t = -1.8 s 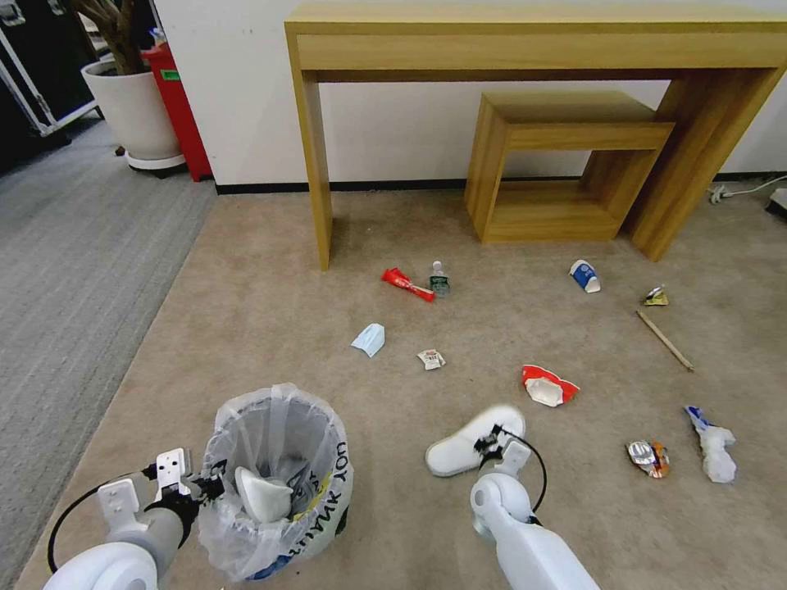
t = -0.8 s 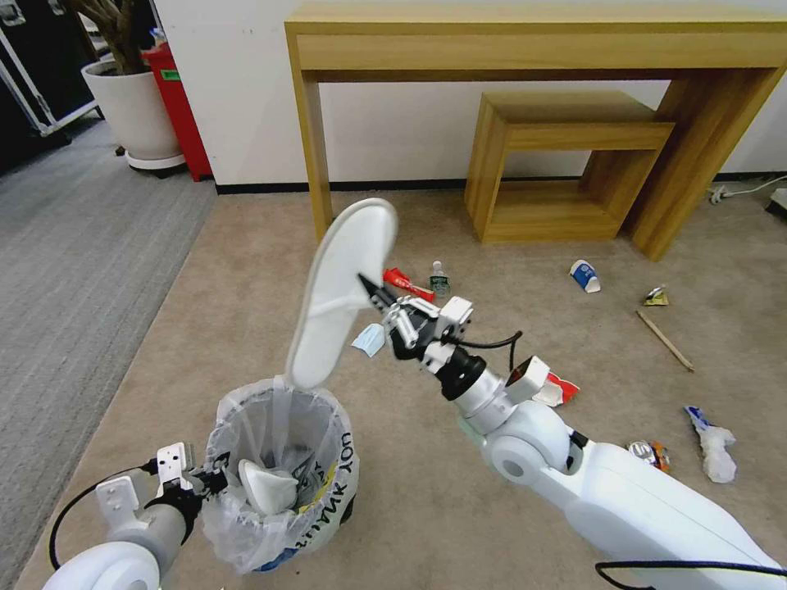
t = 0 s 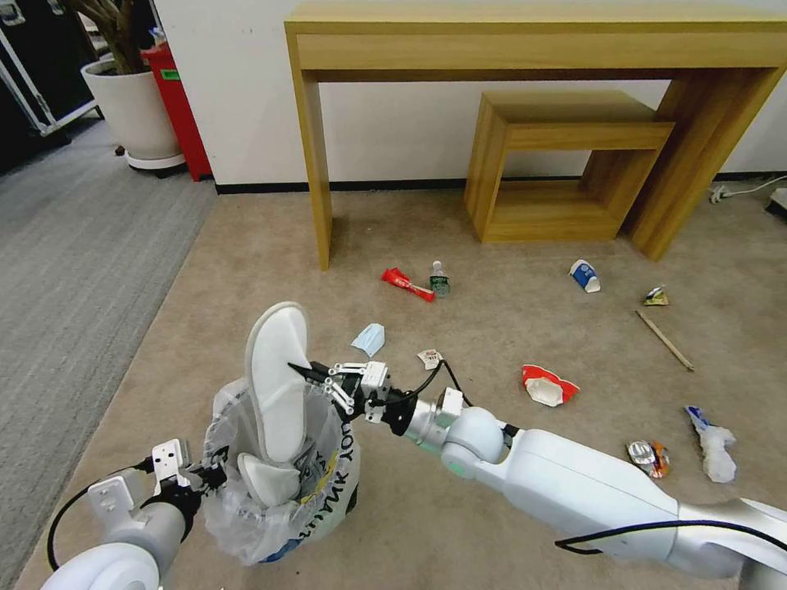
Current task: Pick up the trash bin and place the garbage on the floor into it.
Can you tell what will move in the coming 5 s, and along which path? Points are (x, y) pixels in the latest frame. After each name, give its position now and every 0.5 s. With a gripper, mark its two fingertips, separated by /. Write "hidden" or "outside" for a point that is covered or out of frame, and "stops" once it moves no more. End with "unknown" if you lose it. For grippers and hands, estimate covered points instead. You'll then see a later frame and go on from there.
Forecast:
trash bin with plastic liner: (282, 467) (283, 465) (284, 464) (285, 462) (285, 466) (279, 465) (271, 463) (266, 466) stops
white slipper: (278, 382) (288, 401) (298, 420) (307, 439) (307, 441) (303, 441) (295, 441) (291, 445) stops
robot's left gripper: (226, 450)/(227, 450) (225, 448)/(226, 448) (226, 447)/(226, 447) (229, 447)/(229, 447) (229, 452)/(230, 452) (218, 454)/(219, 454) (215, 444)/(215, 444) (214, 448)/(215, 448) (208, 450)/(208, 450) stops
robot's right gripper: (293, 366)/(293, 367) (290, 381)/(290, 382) (293, 389)/(293, 390) (308, 385)/(299, 413) (354, 312)/(319, 364) (478, 261)/(431, 276) (592, 280)/(538, 278) (622, 325)/(564, 321) (620, 327)/(561, 323) (615, 329)/(557, 326) (612, 330)/(556, 327)

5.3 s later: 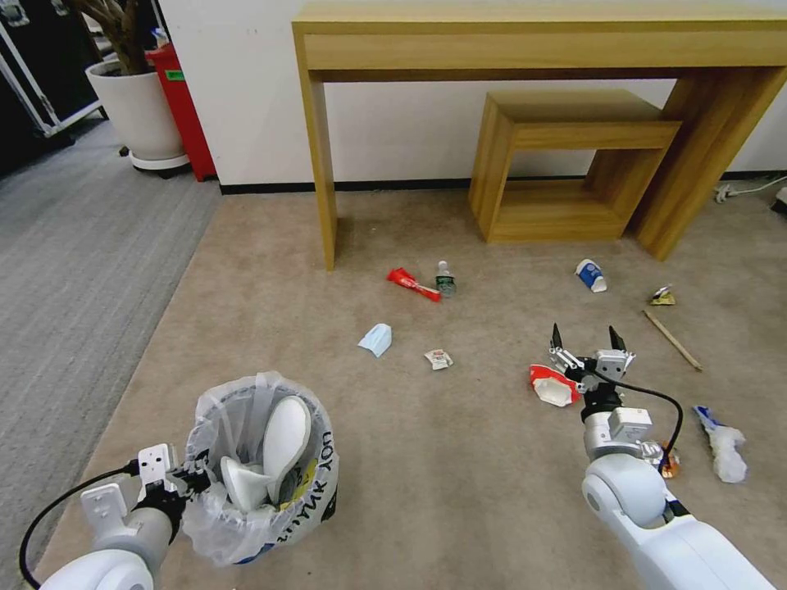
small white paper wrapper: (439, 359) (451, 360) (458, 365) (462, 387) (470, 423) (472, 438) (472, 438) (472, 438) (472, 439) (475, 458) (475, 458)
light blue face mask: (376, 339) (387, 340) (395, 345) (395, 365) (397, 398) (397, 412) (397, 412) (397, 412) (397, 413) (397, 431) (397, 431)
robot's right gripper: (611, 329)/(555, 327) (610, 329)/(554, 326) (609, 328)/(554, 326) (611, 327)/(554, 326) (610, 328)/(554, 326) (608, 327)/(550, 325) (605, 328)/(548, 325) (599, 332)/(543, 329) (598, 330)/(547, 327) (591, 331)/(537, 328) (576, 345)/(523, 341)

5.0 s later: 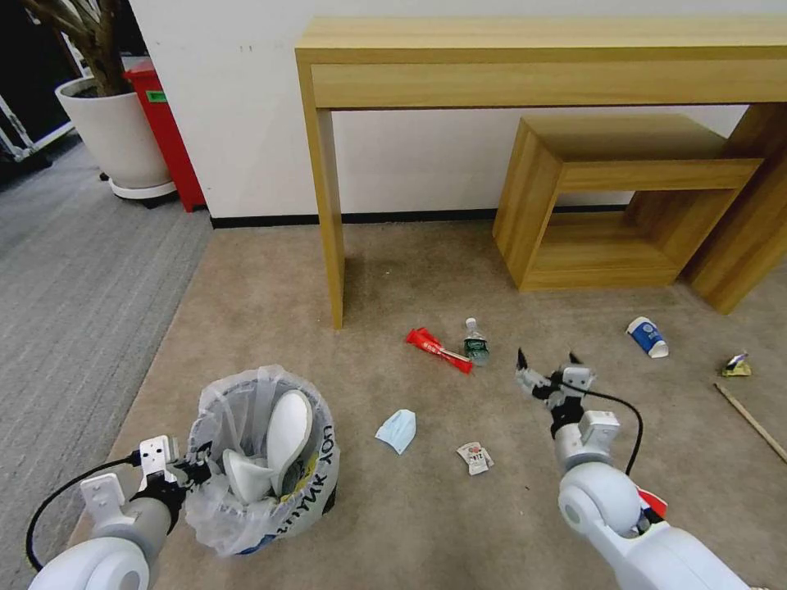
trash bin with plastic liner: (263, 461) (264, 462) (267, 463) (270, 463) (270, 463) (271, 462) (272, 459) (274, 458) (275, 457) stops
small white paper wrapper: (475, 458) (475, 458) (475, 458) (475, 458) (475, 458) (474, 456) (470, 451) (431, 419) (372, 371) (325, 358) (299, 397)
robot's left gripper: (210, 445)/(210, 445) (211, 447)/(211, 447) (214, 447)/(214, 447) (218, 448)/(218, 447) (219, 448)/(220, 448) (220, 446)/(221, 446) (222, 445)/(222, 445) (223, 445)/(223, 445) stops
robot's right gripper: (576, 345)/(523, 341) (545, 449)/(498, 449) (530, 460)/(486, 465) (523, 466)/(481, 472) (506, 455)/(467, 465) (496, 458)/(459, 468) (479, 457)/(463, 462) (468, 451)/(468, 451) (407, 366)/(407, 366) (309, 381)/(309, 382) (300, 411)/(299, 411)

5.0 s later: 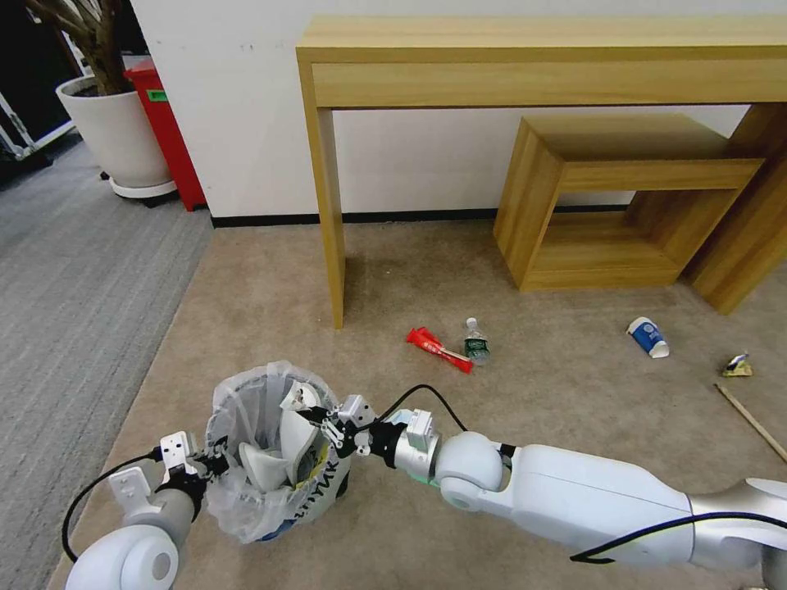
trash bin with plastic liner: (278, 452) (279, 451) (278, 454) (274, 455) (269, 457) (262, 453) (261, 453) (262, 456) stops
small white paper wrapper: (299, 397) (273, 420) (269, 441) (265, 443) (261, 445) stops
light blue face mask: (397, 431) (397, 431) (397, 431) (397, 431) (397, 431) (397, 431) (398, 446) (399, 453) stops
robot's left gripper: (226, 439)/(226, 439) (226, 439)/(227, 439) (225, 441)/(226, 441) (223, 442)/(223, 442) (216, 442)/(216, 442) (210, 438)/(210, 438) (205, 439)/(206, 439) (209, 441)/(209, 441) stops
robot's right gripper: (300, 411)/(299, 411) (304, 409)/(289, 430) (330, 374)/(292, 413) (382, 318)/(339, 341) (480, 277)/(434, 286) (535, 281)/(487, 287) (526, 287)/(479, 294) (505, 340)/(462, 339) (467, 441)/(423, 443) (427, 458)/(386, 462) (418, 442)/(382, 447)

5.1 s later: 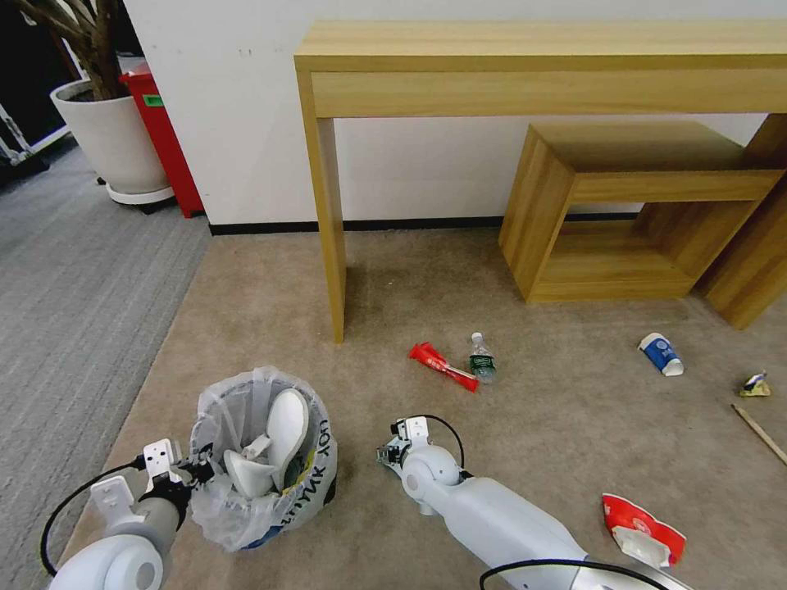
trash bin with plastic liner: (264, 458) (266, 457) (268, 456) (270, 455) (271, 454) (273, 452) (275, 450) (275, 451) (275, 450) (277, 448) (280, 445)
white slipper: (287, 438) (288, 437) (291, 436) (292, 434) (293, 433) (295, 431) (297, 429) (296, 429) (297, 430) (299, 428) (303, 425)
small white paper wrapper: (256, 446) (257, 445) (259, 444) (260, 443) (262, 442) (264, 439) (265, 438) (266, 438) (266, 438) (267, 437) (271, 434)
light blue face mask: (400, 455) (401, 455) (402, 455) (376, 411) (332, 337) (277, 396) (273, 415) (268, 417) (271, 415) (284, 415) (303, 415)
robot's left gripper: (211, 446)/(211, 446) (214, 443)/(215, 443) (216, 442)/(217, 442) (215, 443)/(215, 443) (217, 443)/(217, 443) (219, 440)/(219, 440) (220, 440)/(221, 439) (221, 440)/(221, 440) (222, 441)/(222, 441) (223, 438)/(223, 438) (227, 436)/(228, 435)
robot's right gripper: (419, 442)/(384, 447) (427, 445)/(396, 450) (414, 450)/(405, 451) (413, 422)/(413, 422) (347, 305)/(347, 305) (286, 389)/(286, 390) (281, 411)/(280, 411) (283, 400)/(270, 414) (304, 380)/(271, 415) (321, 372)/(286, 414) (334, 370)/(305, 417)

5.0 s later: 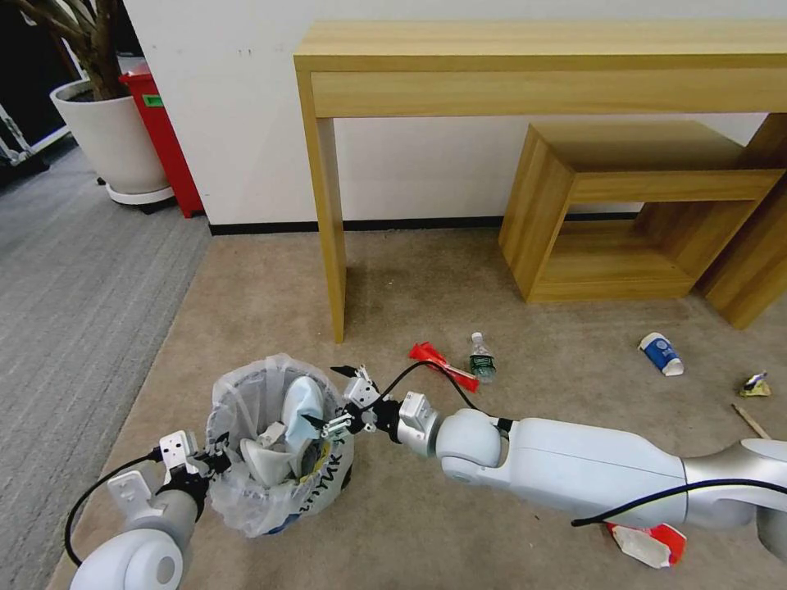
light blue face mask: (303, 415) (296, 406) (290, 398) (283, 392) (284, 420) (274, 429) (269, 431) (268, 431) (266, 431) (263, 432) (260, 434)
robot's right gripper: (334, 370)/(305, 417) (335, 360)/(311, 409) (318, 353)/(299, 407) (295, 338)/(287, 396) (283, 358)/(289, 413) (339, 265)/(306, 309) (486, 242)/(438, 246) (577, 256)/(526, 252) (601, 283)/(548, 277) (596, 287)/(543, 282) (586, 286)/(534, 283)

